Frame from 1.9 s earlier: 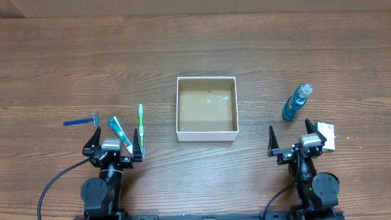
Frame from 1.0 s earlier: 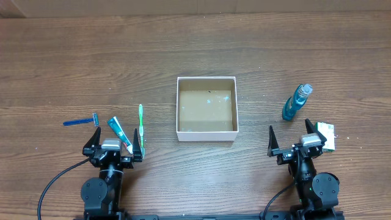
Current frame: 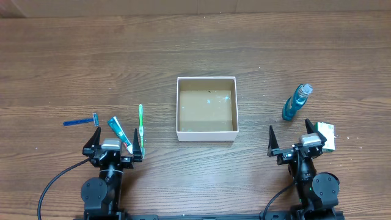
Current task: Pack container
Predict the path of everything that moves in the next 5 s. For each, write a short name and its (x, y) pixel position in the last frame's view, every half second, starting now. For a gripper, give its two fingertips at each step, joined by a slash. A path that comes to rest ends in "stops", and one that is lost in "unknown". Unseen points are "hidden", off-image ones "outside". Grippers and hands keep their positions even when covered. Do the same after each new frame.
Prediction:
robot's left gripper: (101, 128)/(135, 130) (102, 129)/(136, 129) (99, 125)/(133, 125) (96, 106)/(130, 103) (95, 98)/(130, 95) (97, 99)/(132, 96) stops
robot's right gripper: (271, 126)/(305, 121) (274, 125)/(307, 122) (293, 110)/(329, 114) (290, 63)/(328, 69) (295, 58)/(329, 66) (295, 78)/(327, 89) (287, 89)/(317, 100) (286, 90)/(314, 101) (285, 90)/(311, 101) (289, 92)/(308, 99) (292, 94)/(304, 98)

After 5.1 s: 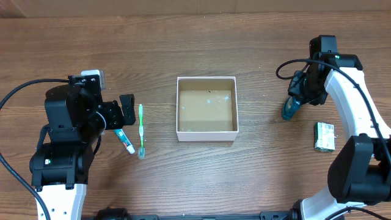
blue mouthwash bottle: (295, 102) (292, 99) (233, 85) (200, 88) (195, 91) stops
robot's right gripper: (293, 94)/(304, 98) (295, 86)/(305, 89) (230, 66)/(242, 65) (198, 80)/(209, 79) (194, 83)/(204, 82) (189, 85)/(207, 84) (180, 77)/(208, 72) (316, 40)/(352, 62) (332, 98)/(365, 122) (332, 121)/(359, 141) (313, 124)/(340, 139)

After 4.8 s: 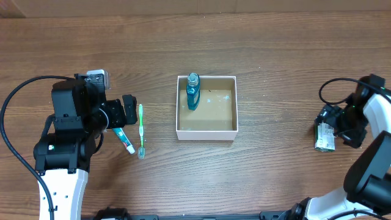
green and white soap packet: (324, 137) (324, 137) (324, 137) (322, 137) (323, 121) (306, 107) (261, 98) (225, 92) (221, 100) stops
robot's left gripper: (101, 104)/(135, 100) (101, 103)/(135, 100) (101, 104)/(135, 100) (101, 104)/(135, 100) (101, 104)/(135, 100) (101, 103)/(135, 100) (101, 104)/(135, 100) (101, 104)/(135, 100) (101, 104)/(135, 100) (101, 104)/(135, 100) (98, 118)/(132, 112)
robot's right gripper: (317, 125)/(344, 142) (312, 123)/(339, 138) (311, 129)/(334, 142) (315, 132)/(329, 139) (315, 131)/(329, 138) (301, 72)/(316, 77) (223, 79)/(238, 77) (217, 90)/(230, 89) (212, 92)/(231, 90) (225, 68)/(250, 67) (304, 67)/(333, 79)

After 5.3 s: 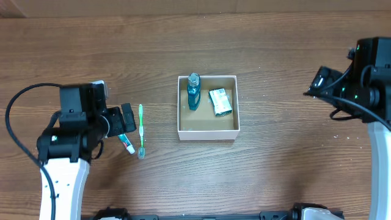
small toothpaste tube: (120, 134) (120, 134) (120, 134) (120, 135) (119, 138) (118, 125) (152, 104) (202, 108) (202, 115) (201, 120) (201, 120)
robot's left gripper: (99, 122)/(132, 114) (109, 128)/(138, 116) (104, 139)/(127, 121) (108, 148)/(130, 130) (115, 142)/(121, 137) (115, 132)/(116, 132) (152, 76)/(153, 76) (209, 103)/(209, 104) (202, 105)/(211, 116) (157, 84)/(189, 101) (110, 107)/(142, 100)
robot's right gripper: (313, 85)/(344, 99) (295, 105)/(324, 117) stops

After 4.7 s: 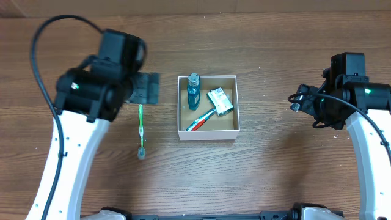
green toothbrush: (141, 131) (141, 131) (141, 131) (138, 132) (136, 129) (162, 76) (204, 99) (203, 102) (201, 104) stops
robot's left gripper: (112, 84)/(150, 86) (119, 124)/(148, 118) (125, 138)/(152, 132) (135, 136)/(142, 135) (137, 132)/(138, 131) (167, 73)/(168, 73) (202, 99)/(203, 100) (199, 103)/(205, 109) (185, 91)/(204, 103) (63, 92)/(99, 77) (62, 130)/(79, 104)

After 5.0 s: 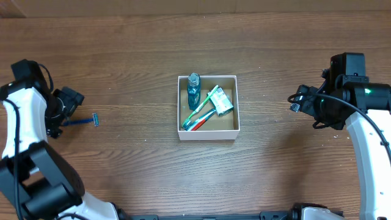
blue razor: (82, 121) (82, 121) (79, 125) (79, 126) (83, 103) hidden hidden hidden hidden hidden (202, 111)
robot's left gripper: (62, 130)/(79, 104) (78, 139)/(90, 114) (84, 131)/(87, 122) (86, 129)/(86, 128) (85, 110)/(86, 109) (168, 78)/(170, 79) (203, 97)/(204, 98) (197, 104)/(206, 113) (191, 91)/(209, 106) (106, 59)/(143, 56) (80, 64)/(115, 54)
robot's right gripper: (294, 104)/(323, 116) (294, 104)/(323, 116) (294, 105)/(323, 117) (294, 105)/(323, 117) (294, 105)/(323, 117) (294, 104)/(323, 116) (294, 103)/(323, 115) (294, 103)/(323, 115) (294, 96)/(323, 108) (283, 53)/(316, 59) (272, 48)/(303, 51)

